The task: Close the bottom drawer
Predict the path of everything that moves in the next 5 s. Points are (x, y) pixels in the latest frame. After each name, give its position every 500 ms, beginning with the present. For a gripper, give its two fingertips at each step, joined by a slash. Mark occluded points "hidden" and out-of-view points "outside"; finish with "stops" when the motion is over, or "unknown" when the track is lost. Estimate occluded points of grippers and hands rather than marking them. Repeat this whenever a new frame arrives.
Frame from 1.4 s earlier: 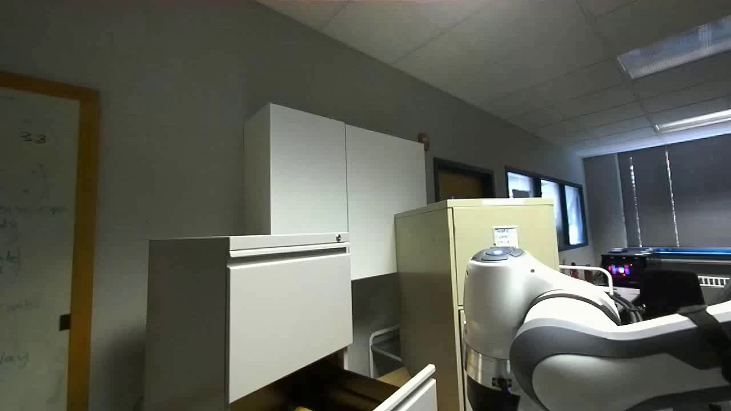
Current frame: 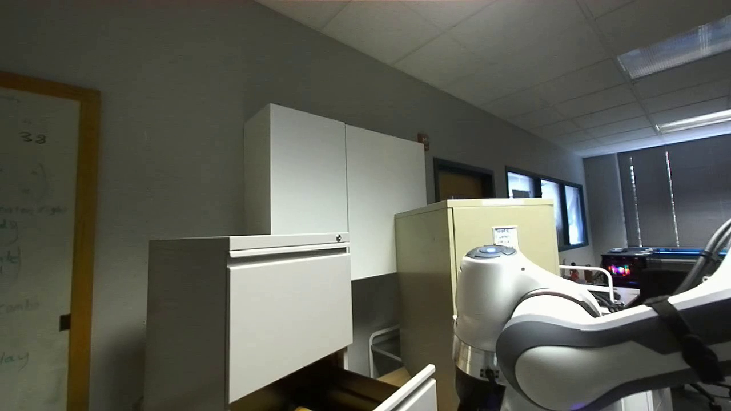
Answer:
light grey metal drawer: (352, 393) (352, 393) (352, 393) (347, 393) (339, 392) (331, 391) (322, 390) stops
gripper: outside outside outside outside outside (354, 407)/(354, 407) (323, 343)/(323, 344) (326, 331)/(325, 331) (355, 353)/(355, 353) (373, 376)/(373, 376) (357, 389)/(357, 389)

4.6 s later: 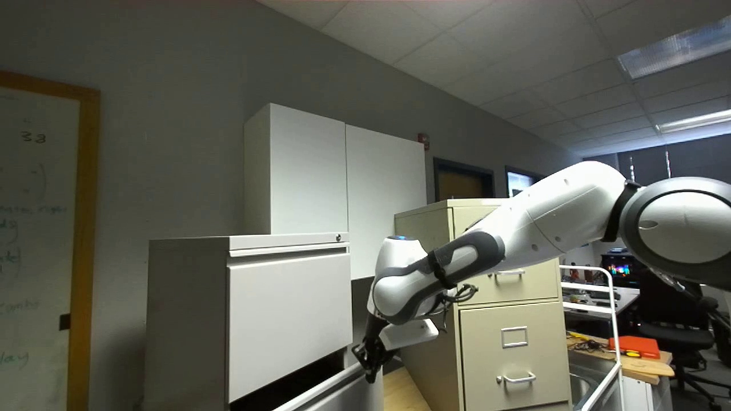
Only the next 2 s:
light grey metal drawer: (322, 390) (321, 390) (316, 390) (309, 390) (307, 390)
gripper: (371, 379)/(371, 379) (356, 389)/(355, 389) (344, 383)/(344, 383) (327, 370)/(327, 370) (325, 369)/(325, 369)

